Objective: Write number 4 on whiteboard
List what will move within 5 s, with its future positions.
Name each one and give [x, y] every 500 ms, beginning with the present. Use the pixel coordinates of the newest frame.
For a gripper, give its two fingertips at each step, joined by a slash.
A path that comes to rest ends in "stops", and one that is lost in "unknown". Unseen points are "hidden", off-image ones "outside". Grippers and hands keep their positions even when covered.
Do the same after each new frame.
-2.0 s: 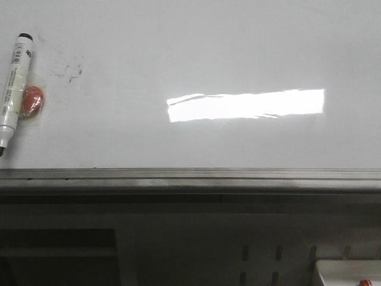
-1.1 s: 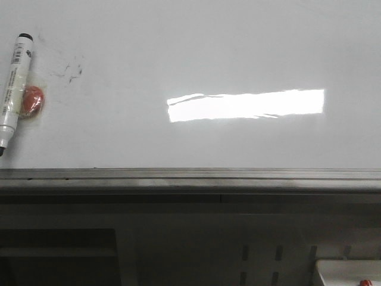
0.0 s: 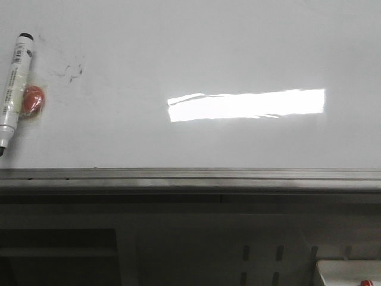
white marker with red magnet: [17, 92] [17, 92] [17, 92] [17, 92] [17, 92] [21, 89] [53, 70] [87, 63] [95, 67] [97, 73] [98, 54]
robot's left gripper: outside outside outside outside outside/[29, 65] [22, 115]/[30, 114] [45, 91]/[51, 95] [84, 85]/[87, 95] [88, 92]/[91, 103] [89, 92]/[92, 103] [57, 27]/[77, 67]
robot's right gripper: outside outside outside outside outside outside outside [224, 46]/[252, 49] [73, 47]/[133, 44] [90, 52]/[108, 50] [83, 34]/[100, 34]

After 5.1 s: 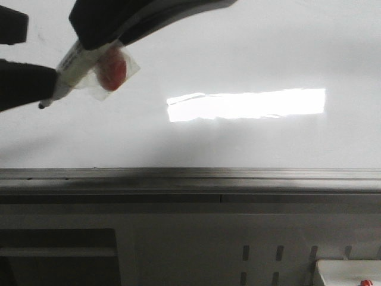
white marker with red magnet: [98, 46] [141, 0] [124, 10] [125, 45] [167, 33] [146, 6] [144, 8] [145, 66] [100, 67] [71, 48] [65, 39]
robot's left gripper: [41, 15]/[64, 55] outside outside outside outside outside outside outside outside [63, 53]/[84, 82] [76, 66]/[81, 73]
robot's right gripper: [85, 22]/[102, 23] outside outside [106, 29]/[116, 28] [179, 22]/[188, 22] outside outside [137, 53]/[146, 51] [95, 23]/[108, 23] [47, 21]/[64, 21] [37, 18]/[64, 18]

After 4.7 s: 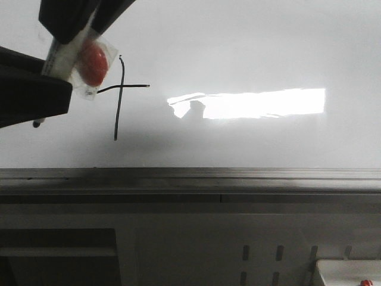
white marker with red magnet: [71, 46] [61, 35] [43, 59] [25, 83] [22, 88] stops
robot's left gripper: [74, 64]/[80, 72] [66, 61]/[72, 64] [25, 85]/[33, 82] [29, 107]/[38, 103] [2, 73]/[38, 53] outside stops
robot's right gripper: [45, 20]/[63, 19] outside/[98, 0] outside outside outside outside outside stops

